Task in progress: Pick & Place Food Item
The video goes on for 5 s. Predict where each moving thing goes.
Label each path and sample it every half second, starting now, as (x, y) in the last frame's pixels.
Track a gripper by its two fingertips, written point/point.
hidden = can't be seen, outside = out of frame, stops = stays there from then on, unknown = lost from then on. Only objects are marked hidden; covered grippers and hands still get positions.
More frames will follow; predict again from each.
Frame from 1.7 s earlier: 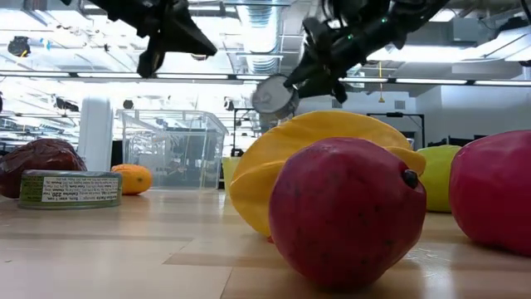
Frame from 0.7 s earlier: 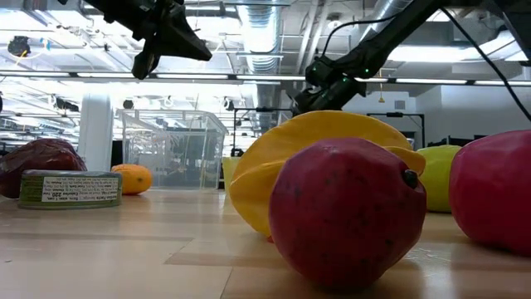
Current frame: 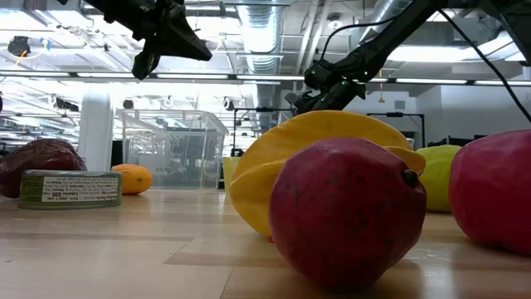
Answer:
green-labelled tuna can: (71, 189) (71, 189) (71, 189) (71, 189) (71, 189) (109, 192) (222, 190) (245, 189) stops
robot's left gripper: (210, 58)/(210, 58) (210, 58)/(210, 58) (210, 58)/(210, 58) (175, 87)/(175, 87) (82, 139)/(82, 139) (93, 189)/(93, 189) (234, 167)/(234, 167) (226, 137)/(226, 137) (221, 174)/(221, 174) (198, 191)/(198, 191) (221, 153)/(221, 153)
robot's right gripper: (284, 144)/(291, 151) (284, 144)/(293, 152) (287, 135)/(300, 142) (303, 66)/(310, 77) (339, 38)/(345, 51) (352, 44)/(358, 57) (357, 34)/(362, 49) (349, 24)/(354, 41) (348, 21)/(353, 39) (343, 46)/(348, 62) (341, 51)/(346, 69)

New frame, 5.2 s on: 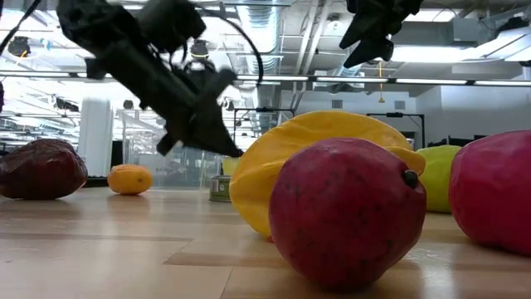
green-labelled tuna can: (241, 189) (229, 189) (227, 189) (229, 189) (230, 190) (231, 190) (230, 190) (224, 189) (219, 189) (233, 189) (247, 189)
robot's left gripper: (236, 158)/(236, 158) (205, 188)/(205, 188) (203, 197)/(203, 197) (205, 194)/(205, 194) (205, 194)/(205, 194) (205, 194)/(205, 194) (205, 194)/(205, 194) (205, 194)/(205, 194) (188, 168)/(188, 168) (195, 174)/(195, 174) (201, 189)/(201, 189)
robot's right gripper: (340, 50)/(345, 68) (340, 54)/(344, 71) (298, 89)/(291, 103) (261, 150)/(246, 155) (241, 180)/(234, 179) (242, 156)/(230, 166) (261, 168)/(243, 178) (242, 199)/(230, 184) (242, 196)/(241, 195) (241, 196)/(241, 195) (247, 182)/(247, 182)

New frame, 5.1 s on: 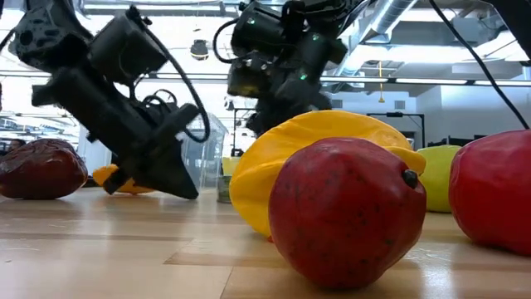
green-labelled tuna can: (250, 189) (255, 189) (255, 189) hidden (258, 172) (248, 167) (251, 169) (252, 169) (255, 169) (261, 169) (271, 142)
robot's left gripper: (192, 198)/(192, 198) (195, 195)/(195, 195) (216, 187)/(216, 187) (235, 186)/(235, 186) (234, 188)/(234, 188) (242, 180)/(242, 180) (243, 177)/(243, 177) (243, 172)/(243, 172) stops
robot's right gripper: (257, 172)/(257, 172) (276, 162)/(276, 162) (285, 194)/(285, 194) (275, 182)/(275, 182) (275, 150)/(275, 150) (265, 140)/(265, 140) (256, 136)/(256, 136) (257, 133)/(253, 136) (271, 134)/(254, 139) (267, 160)/(247, 161) (279, 156)/(269, 158)

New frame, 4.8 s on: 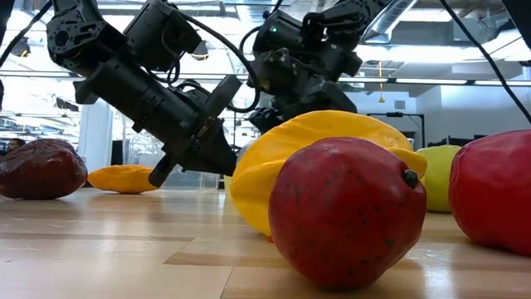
green-labelled tuna can: (265, 169) (280, 103) (270, 128) (259, 153) (257, 157) (257, 162) hidden hidden hidden hidden hidden
robot's left gripper: (243, 172)/(243, 172) (239, 129)/(239, 129) (211, 5)/(211, 5) outside outside outside outside outside outside (194, 6)/(194, 6) (194, 5)/(194, 5)
robot's right gripper: (271, 168)/(259, 169) (280, 99)/(274, 105) (268, 124)/(272, 127) (255, 152)/(258, 156) (255, 158)/(258, 163) (254, 161)/(257, 166) (252, 160)/(257, 168) (251, 144)/(256, 152) (298, 108)/(297, 118) (347, 116)/(348, 122) (358, 179)/(367, 183)

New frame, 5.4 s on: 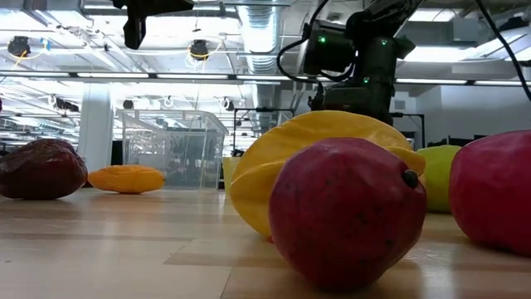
robot's left gripper: (194, 5)/(194, 5) (194, 5)/(194, 5) (194, 5)/(194, 5) (193, 7)/(193, 7) (193, 7)/(193, 7) (193, 8)/(193, 8) (193, 8)/(193, 8) (192, 10)/(192, 10) (190, 2)/outside (191, 15)/outside (192, 20)/outside
robot's right gripper: (356, 186)/(357, 187) (343, 161)/(343, 161) (333, 135)/(333, 135) (307, 108)/(307, 108) (300, 142)/(300, 142) (302, 156)/(302, 156) (294, 131)/(300, 135) (361, 71)/(368, 77) (498, 49)/(499, 70) outside/(496, 2) outside

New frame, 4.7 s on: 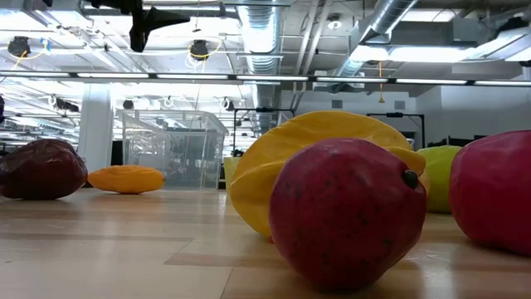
robot's left gripper: (191, 19)/outside (192, 20)/outside (194, 24)/(196, 2) (195, 28)/(198, 3) (195, 27)/outside (195, 27)/outside (195, 27)/outside stops

